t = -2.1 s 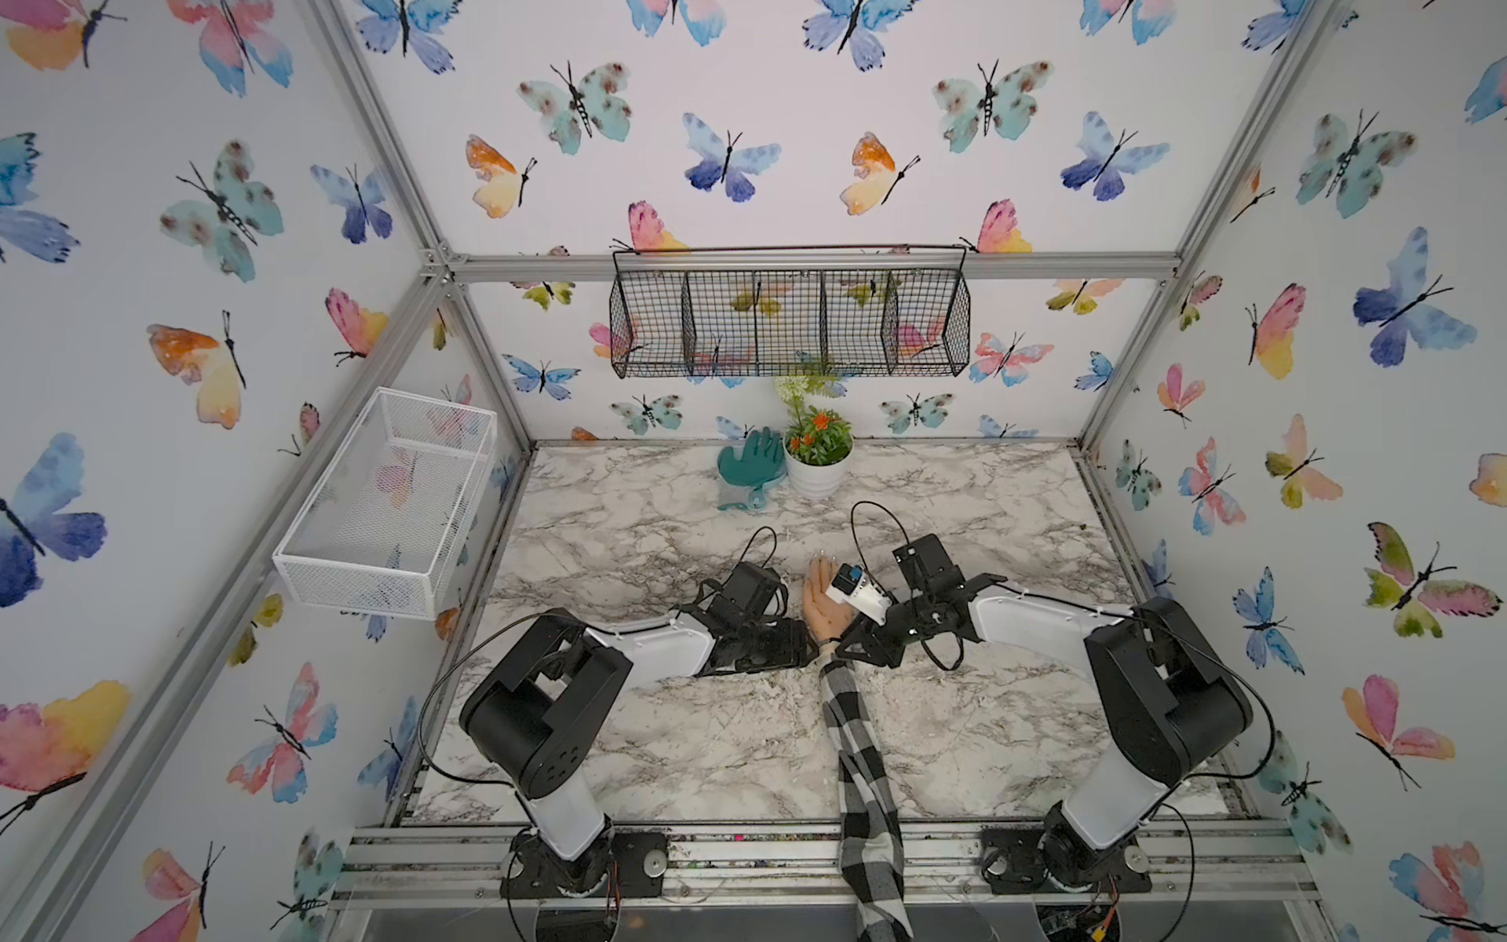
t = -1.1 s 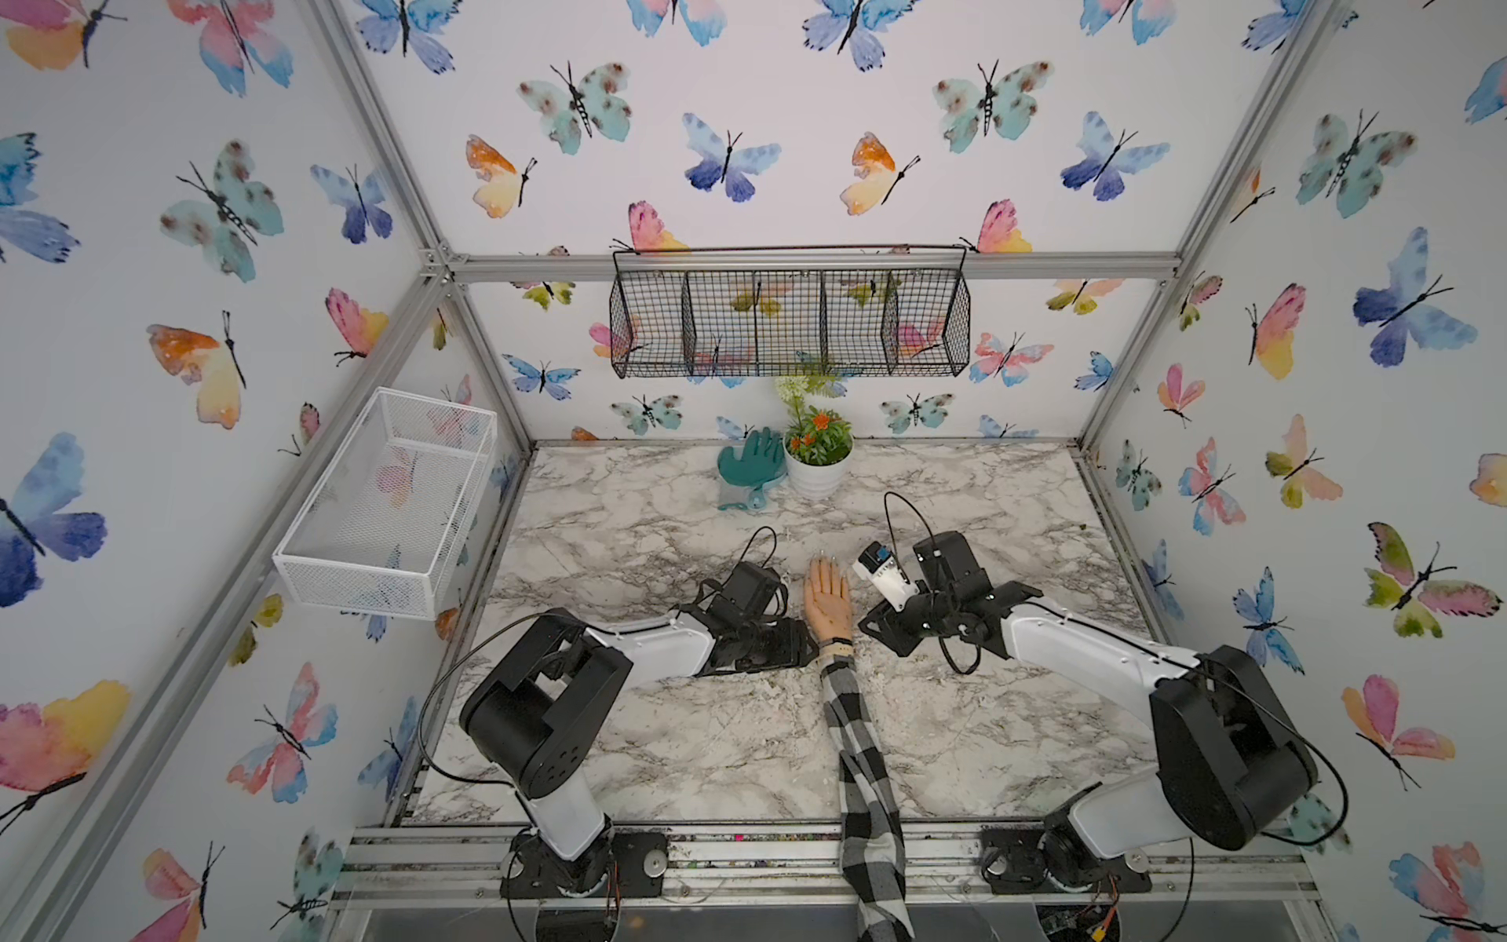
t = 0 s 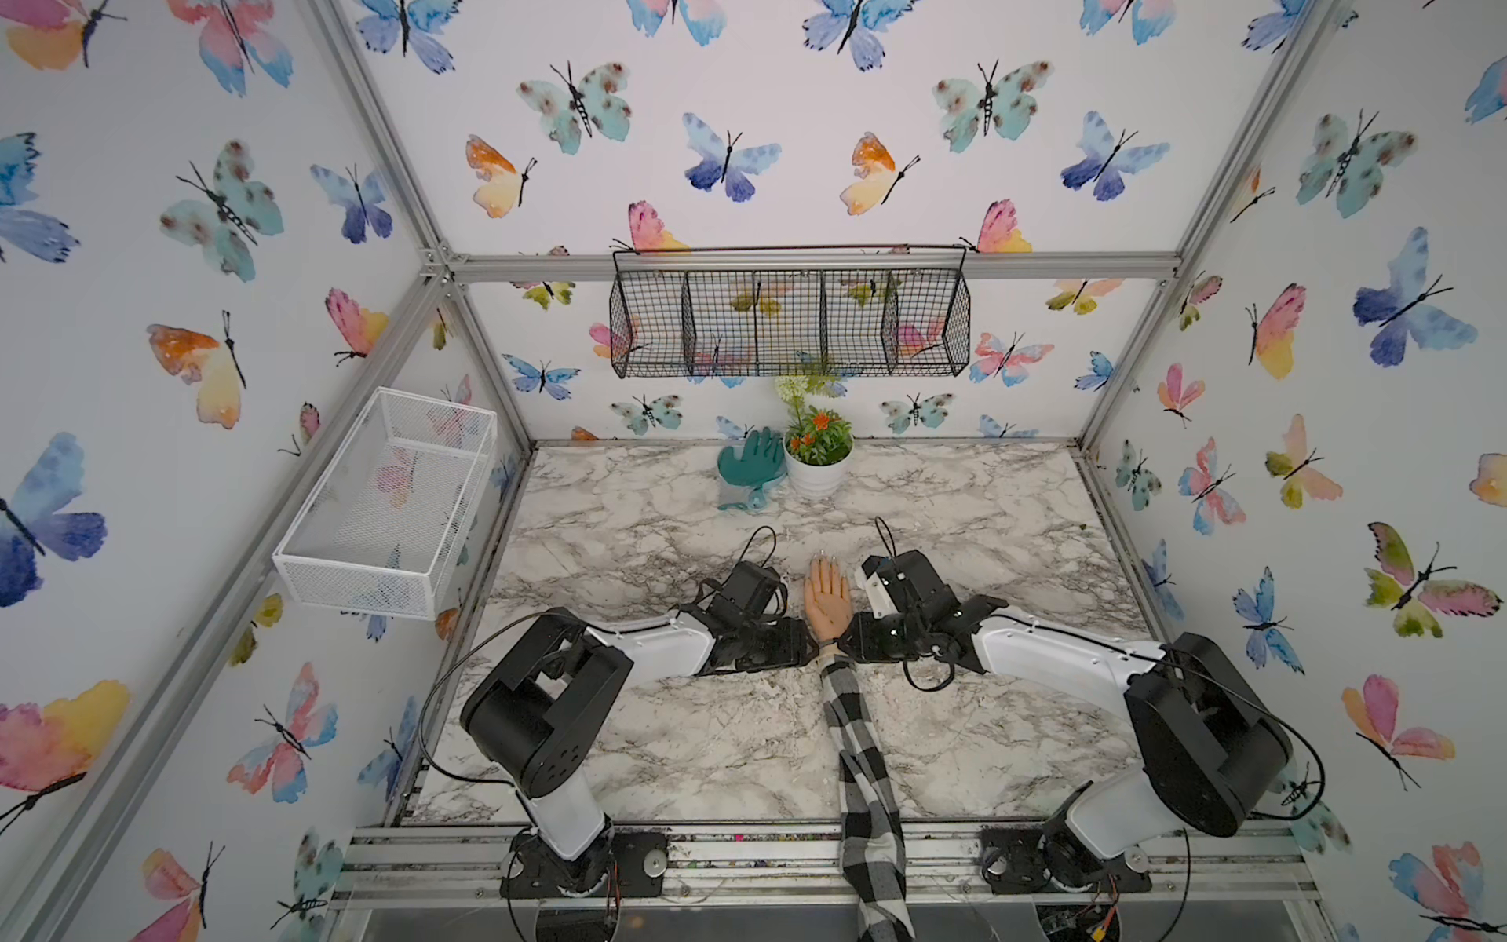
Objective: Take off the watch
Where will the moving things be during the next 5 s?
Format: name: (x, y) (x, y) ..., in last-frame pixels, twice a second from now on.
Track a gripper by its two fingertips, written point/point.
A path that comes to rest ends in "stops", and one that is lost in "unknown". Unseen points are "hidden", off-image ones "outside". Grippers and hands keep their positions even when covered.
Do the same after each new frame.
right gripper: (836, 645)/(838, 638) (834, 645)/(836, 638) (831, 645)/(834, 638) (843, 649)/(845, 640) (864, 652)/(864, 643) (841, 643)/(843, 638) (850, 615)/(852, 608) (855, 644)/(857, 637) stops

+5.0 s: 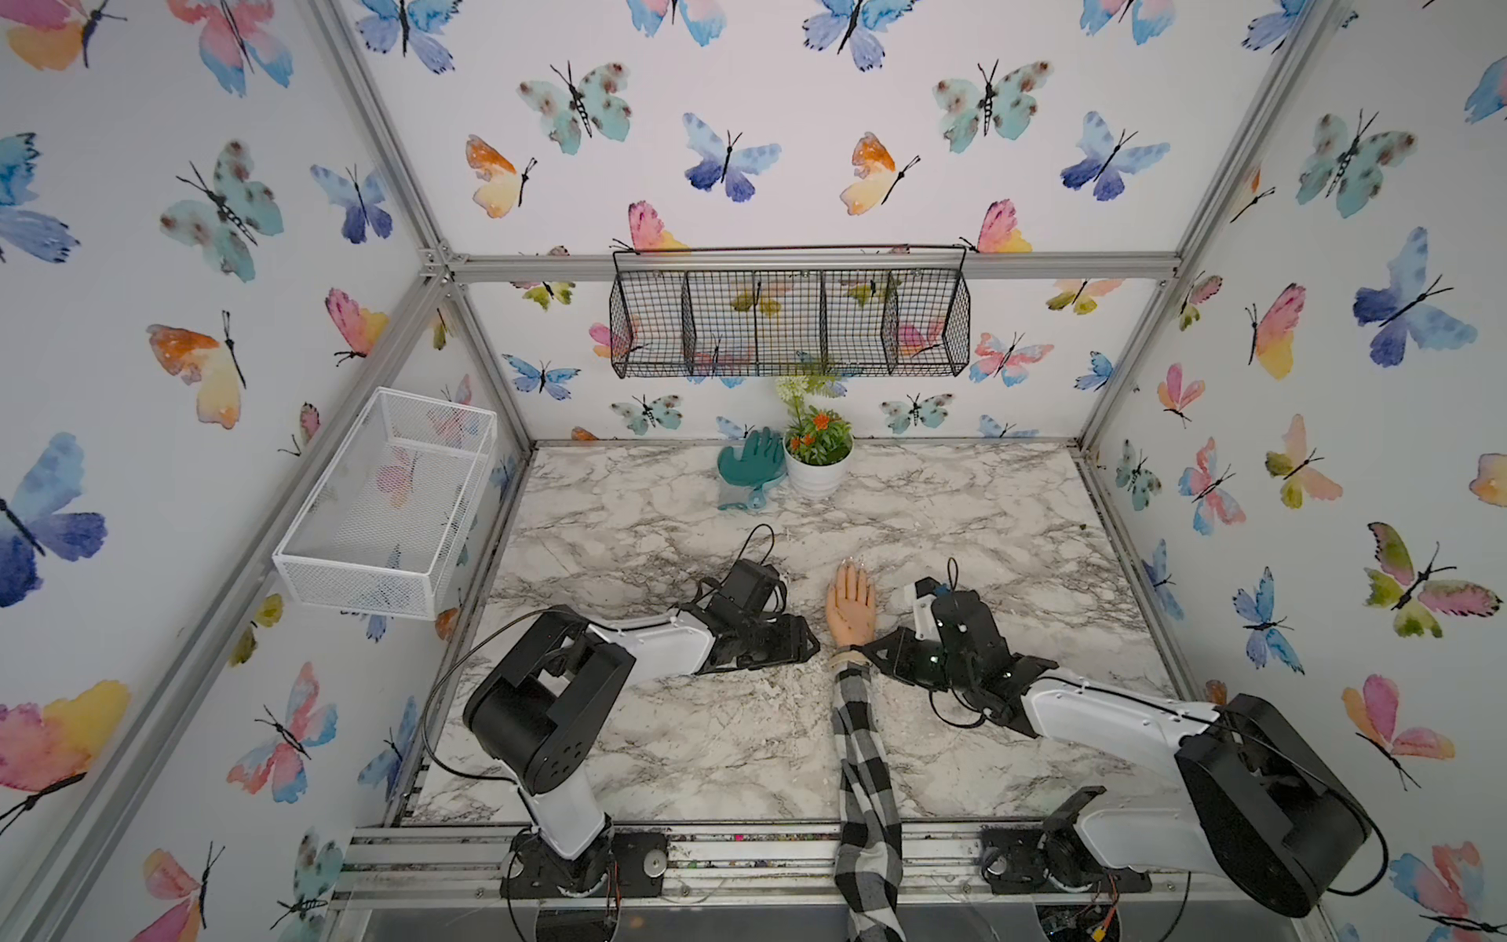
left gripper: (819, 650)/(817, 641) (819, 650)/(817, 641) (820, 649)/(818, 640) (822, 645)/(819, 636) (826, 645)/(823, 636) (847, 645)/(844, 636) (859, 648)/(857, 639) (873, 653)/(870, 643) (878, 655)/(876, 645) (873, 654)/(871, 645) (858, 652)/(855, 642)
right gripper: (852, 650)/(855, 643) (858, 603)/(860, 598) (863, 581)/(865, 575) (851, 645)/(851, 633) (857, 654)/(857, 640) (859, 653)/(859, 639) (865, 654)/(865, 640) (883, 663)/(883, 649) (889, 676)/(889, 662) (881, 677)/(881, 664) (872, 671)/(873, 661)

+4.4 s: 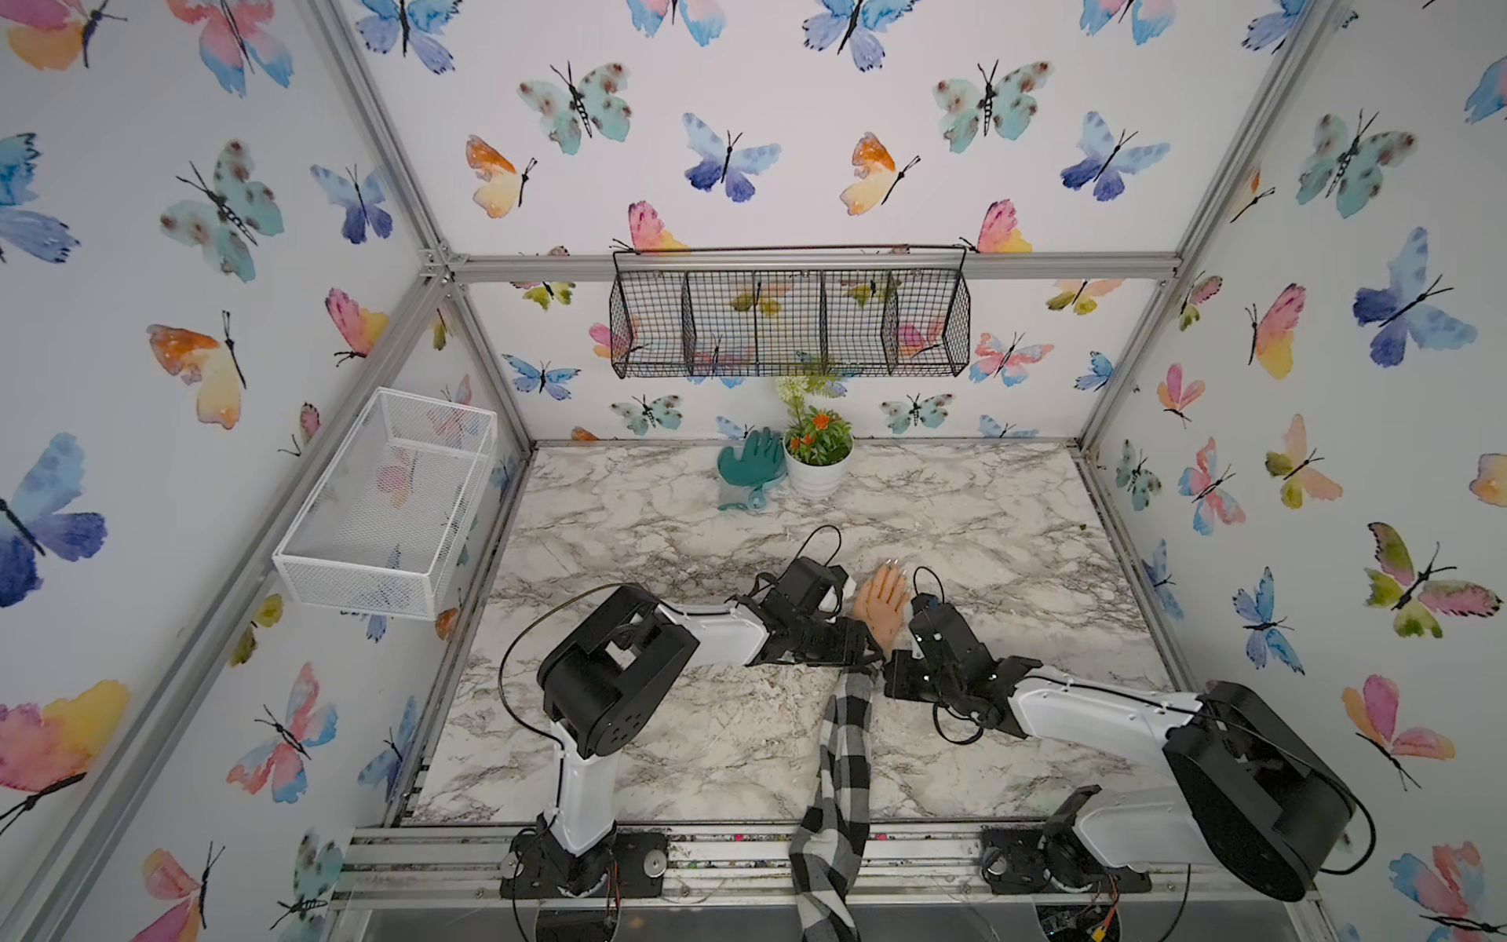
beige wristwatch: (867, 657) (855, 657) (843, 657) (841, 657) (839, 657) (838, 657) stops
mannequin arm with checkered sleeve: (848, 751) (837, 751) (826, 751) stops
left gripper: (876, 655)/(874, 645) (861, 652)/(858, 643) (845, 650)/(843, 641) (847, 658)/(845, 648) (849, 666)/(847, 655) (851, 671)/(849, 659) (854, 671)/(852, 659) (851, 667)/(849, 656) stops
right gripper: (883, 678)/(883, 664) (874, 672)/(875, 662) (864, 666)/(867, 659) (861, 666)/(864, 658) (859, 665)/(861, 658) stops

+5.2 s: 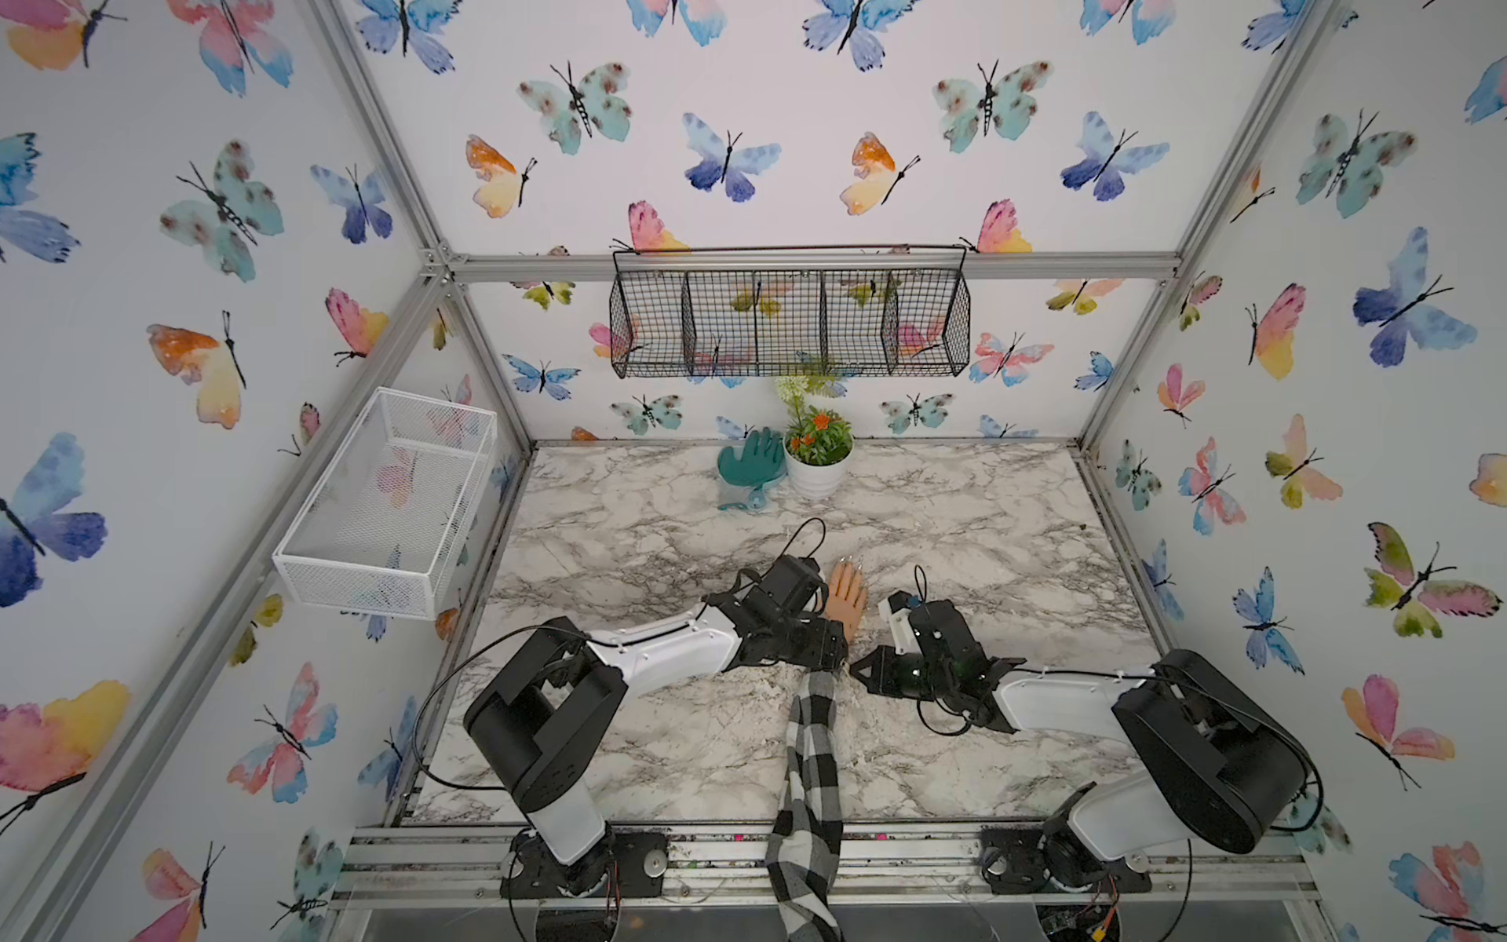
left gripper: (843, 659)/(841, 650) (850, 675)/(842, 667) (844, 674)/(837, 666) (830, 664)/(826, 655) (821, 655)/(818, 644) (817, 648)/(812, 635) (815, 647)/(811, 634) (816, 650)/(813, 639) stops
right gripper: (848, 671)/(850, 666) (854, 675)/(857, 668) (852, 671)/(855, 665) (844, 663)/(846, 658) (841, 659)/(844, 653) (843, 659)/(845, 651) (840, 656)/(841, 647) (835, 650)/(834, 642) (832, 644)/(829, 636) (834, 635)/(832, 627) (837, 631)/(835, 622)

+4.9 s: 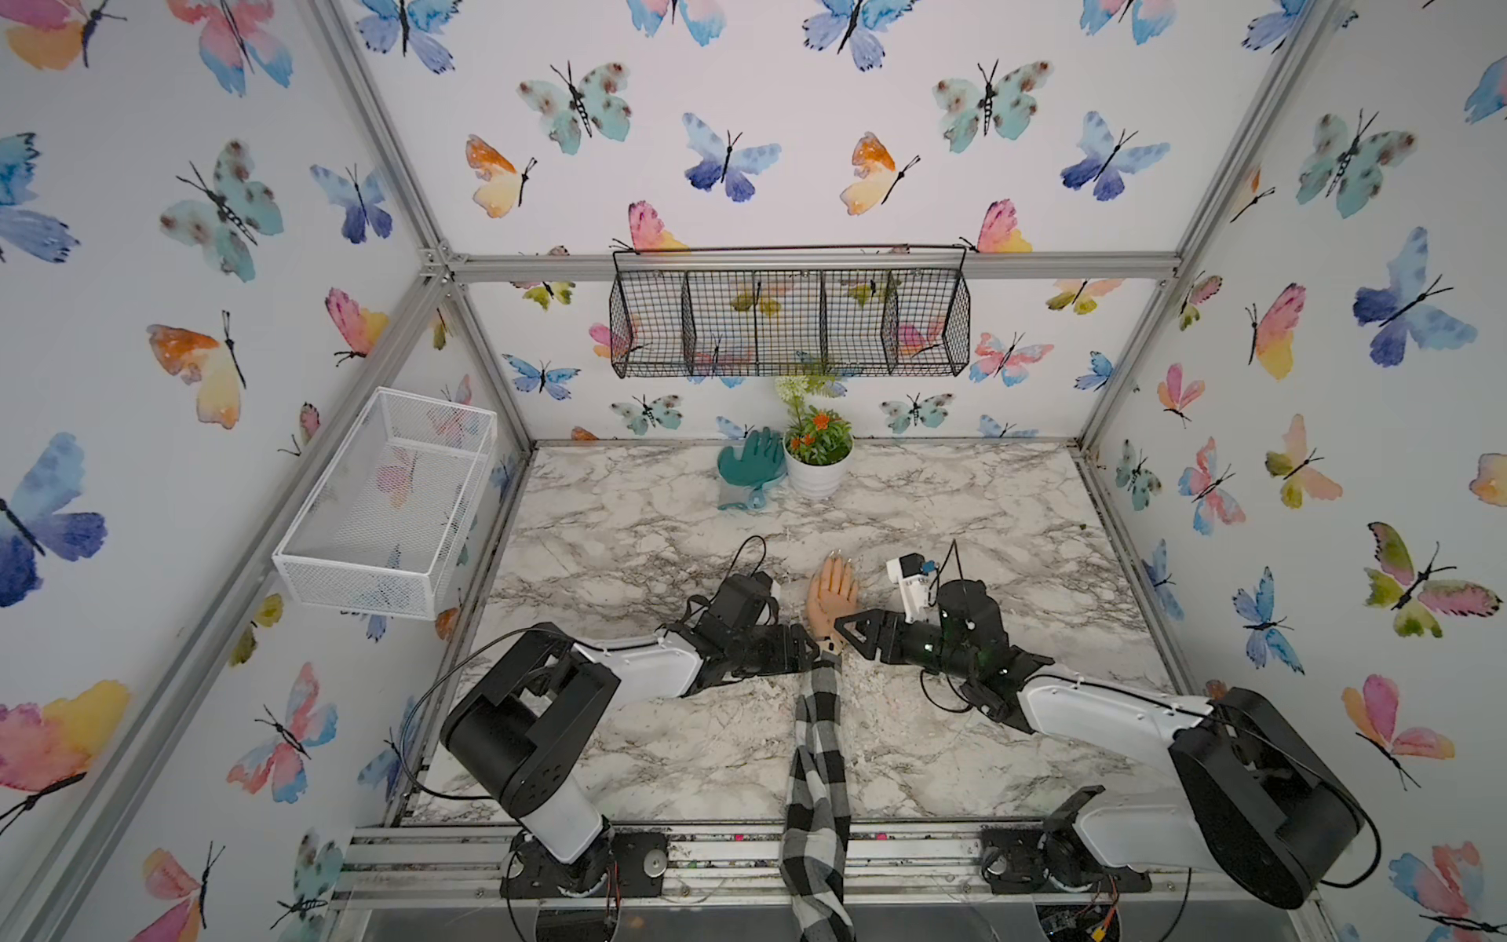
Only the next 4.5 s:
beige wristwatch: (824, 645) (826, 645) (828, 645) (832, 643) (835, 641) (819, 625) (788, 614) (745, 617) (721, 619) (725, 619)
left gripper: (819, 655)/(817, 645) (821, 655)/(819, 645) (821, 654)/(818, 644) (818, 651)/(816, 640) (815, 648)/(813, 637) (792, 644)/(788, 632) (734, 618)/(729, 603) (708, 592)/(698, 575) (688, 562)/(667, 531) (659, 579)/(643, 544)
right gripper: (836, 629)/(834, 619) (840, 639)/(839, 633) (839, 640)/(839, 635) (828, 626)/(828, 622) (817, 613)/(817, 608) (802, 584)/(803, 579) (759, 575)/(759, 570) (697, 589)/(698, 583) (728, 571)/(729, 559) (916, 528)/(914, 487)

